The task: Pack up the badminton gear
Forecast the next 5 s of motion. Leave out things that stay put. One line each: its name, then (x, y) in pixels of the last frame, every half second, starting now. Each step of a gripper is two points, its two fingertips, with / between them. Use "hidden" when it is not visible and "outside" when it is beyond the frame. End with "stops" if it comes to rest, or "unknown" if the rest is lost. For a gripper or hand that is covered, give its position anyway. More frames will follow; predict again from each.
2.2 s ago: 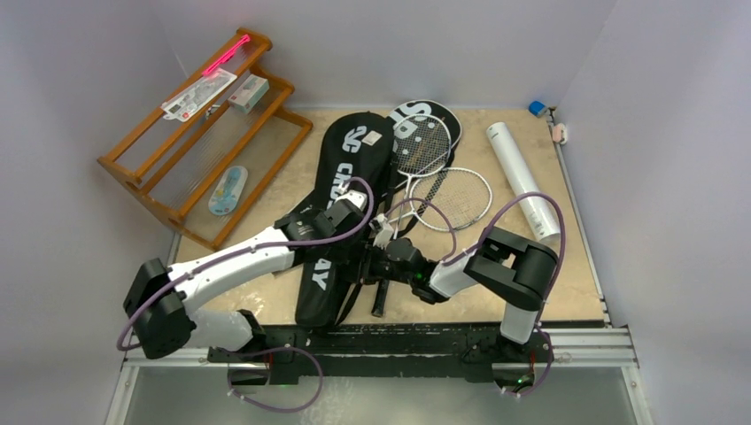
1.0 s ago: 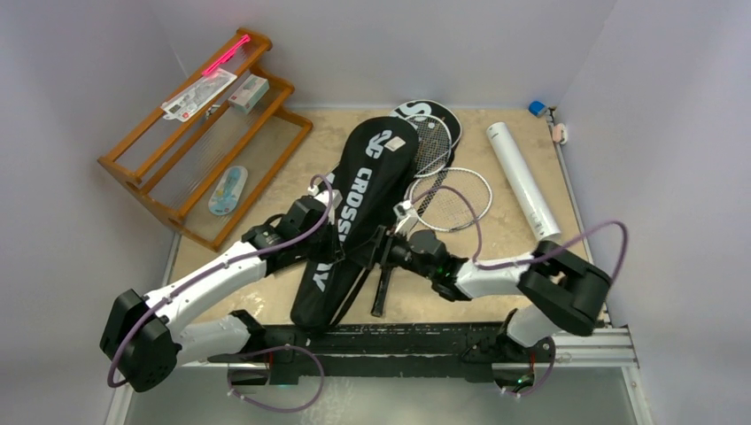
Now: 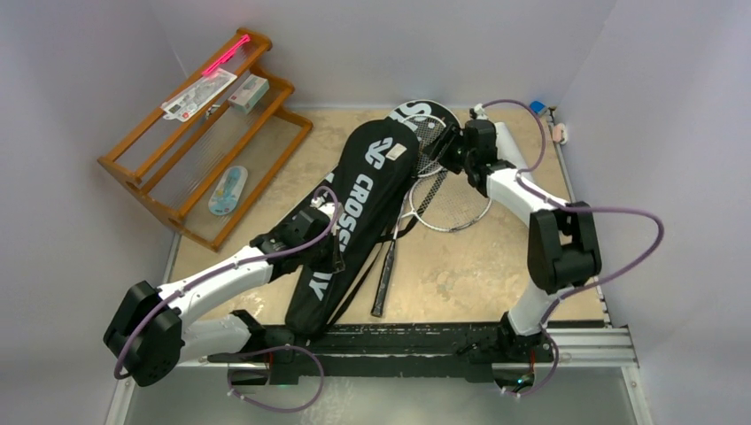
black Crossway racket bag: (358, 218) (359, 218) (366, 214) (375, 214) (395, 232) (396, 236) (397, 238) (397, 239) (387, 237) (388, 242) (392, 249)
robot's left gripper: (342, 266)/(343, 267) (342, 266)/(343, 266) (339, 264)/(340, 265) (339, 253)/(352, 258) (368, 232)/(393, 251) (401, 228)/(425, 251) (412, 238)/(433, 262) (412, 241)/(414, 242) (396, 218)/(397, 219) (403, 229)/(404, 231) (399, 232)/(400, 233)
robot's right gripper: (423, 151)/(437, 158) (412, 150)/(424, 157) (412, 155)/(412, 155) (444, 141)/(444, 141) (476, 173)/(476, 173) (479, 182)/(479, 182) (479, 184)/(479, 184) (480, 185)/(480, 185) (469, 200)/(481, 204) (459, 215)/(466, 218) (449, 222)/(457, 225)

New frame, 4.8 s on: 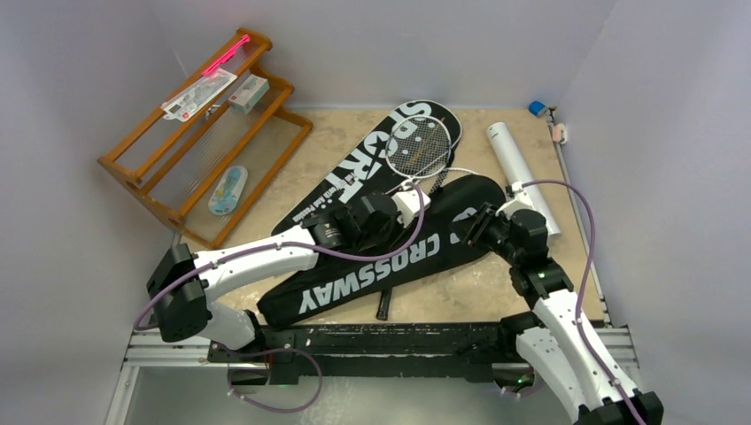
black Crossway racket bag: (392, 248) (392, 251) (393, 250) (393, 251) (392, 251) (387, 248) (377, 245) (362, 250) stops
robot's left gripper: (399, 231)/(400, 232) (397, 233)/(398, 234) (397, 233)/(398, 234) (396, 232)/(397, 233) (395, 232)/(396, 234) (395, 232)/(396, 233) (381, 209)/(401, 236) (385, 213)/(399, 232) (390, 229)/(402, 248) (393, 237)/(394, 238) (395, 239)/(396, 241)
robot's right gripper: (451, 223)/(458, 226) (449, 200)/(455, 203) (455, 182)/(474, 195) (460, 166)/(485, 191) (459, 170)/(483, 194) (471, 185)/(471, 186) (473, 175)/(473, 176) (467, 192)/(467, 192) (469, 197)/(469, 197) (464, 188)/(483, 197) (449, 197)/(467, 208)

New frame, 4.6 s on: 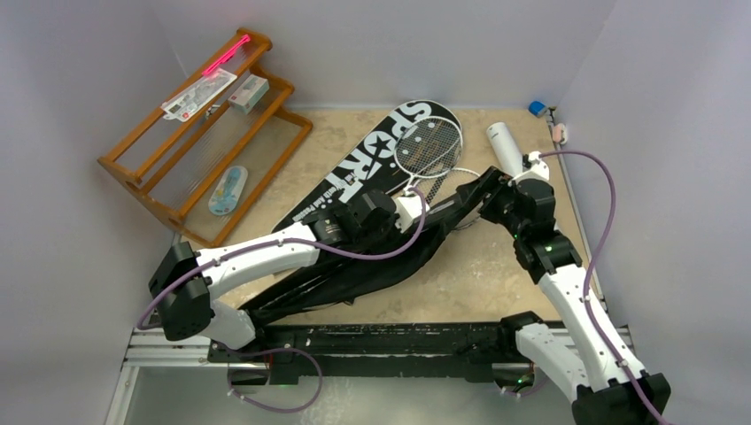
robot's left gripper: (394, 238)/(395, 239) (398, 242)/(398, 243) (400, 236)/(409, 256) (397, 243)/(411, 271) (403, 250)/(415, 277) (400, 245)/(415, 276) (406, 236)/(425, 267) (421, 220)/(442, 246) (418, 215)/(425, 223) (416, 216)/(419, 220) (439, 240)/(445, 245)
robot's right gripper: (459, 187)/(483, 198) (451, 201)/(465, 210) (459, 208)/(464, 212) stops

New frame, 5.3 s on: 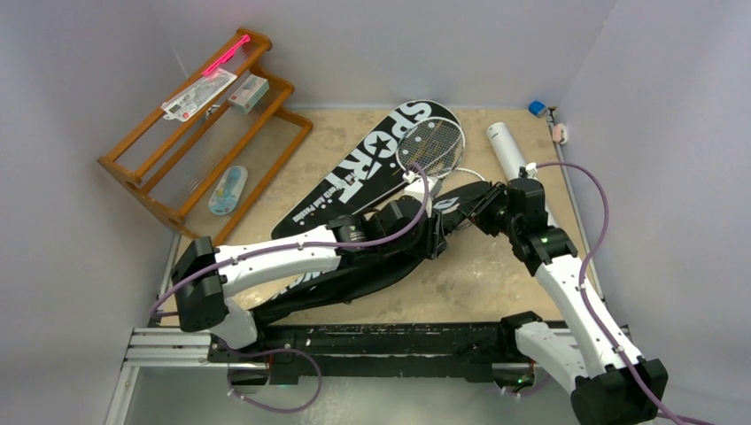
black Crossway racket bag: (371, 254) (371, 254) (371, 253) (371, 253) (373, 252) (402, 241) (416, 236) (425, 232) stops
robot's left gripper: (437, 243)/(447, 246) (445, 230)/(456, 233) (447, 226)/(450, 227) (433, 234)/(436, 235) (395, 261)/(397, 262) (364, 269)/(367, 270) (352, 272)/(354, 273) (348, 271)/(373, 283) (362, 257)/(380, 269) (369, 258)/(381, 265) (371, 263)/(372, 264)
robot's right gripper: (461, 207)/(465, 212) (461, 207)/(465, 211) (460, 205)/(465, 210) (460, 205)/(465, 209) (462, 204)/(467, 208) (485, 178)/(490, 183) (509, 176)/(513, 181) (517, 167)/(520, 171) stops

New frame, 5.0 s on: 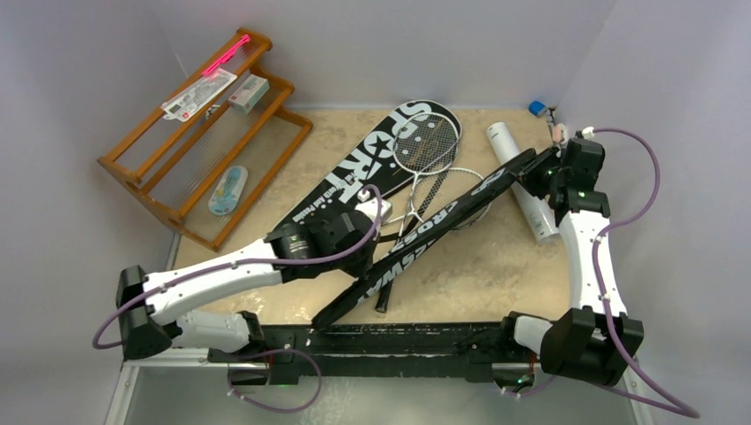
black Crossway racket bag: (422, 237) (422, 239) (422, 239) (422, 238) (424, 238) (423, 239) (414, 235) (410, 231) (407, 227) (419, 239) (427, 247)
robot's left gripper: (370, 262)/(371, 263) (368, 246)/(382, 255) (381, 248)/(392, 255) (389, 245)/(395, 249) (395, 255)/(405, 263) (402, 261)/(403, 262) (358, 243)/(360, 243) (318, 235)/(319, 235) (302, 222)/(303, 222) (338, 222)/(339, 222) (350, 223)/(351, 223)
robot's right gripper: (513, 170)/(516, 174) (512, 173)/(516, 178) (513, 173)/(516, 177) (512, 172)/(516, 176) (511, 172)/(515, 176) (510, 173)/(514, 177) (508, 176)/(512, 181) (514, 180)/(518, 185) (516, 173)/(523, 181) (509, 163)/(528, 181) (456, 203)/(474, 213)

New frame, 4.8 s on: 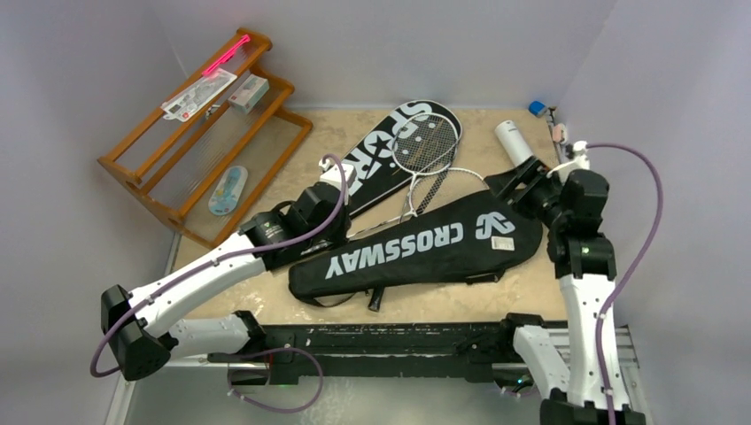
robot's left gripper: (348, 223)/(349, 223) (352, 237)/(357, 239) (346, 257)/(353, 259) (347, 267)/(352, 267) (350, 284)/(356, 283) (331, 278)/(338, 276) (346, 281)/(353, 280) (352, 273)/(362, 270) (342, 282)/(353, 278) (351, 277)/(358, 274) (345, 271)/(347, 271)
robot's right gripper: (487, 178)/(505, 190) (420, 242)/(440, 248) (402, 279)/(420, 285) (379, 289)/(390, 277) (379, 289)/(383, 273) (380, 289)/(381, 282) (372, 275)/(372, 275) (370, 273)/(370, 273) stops

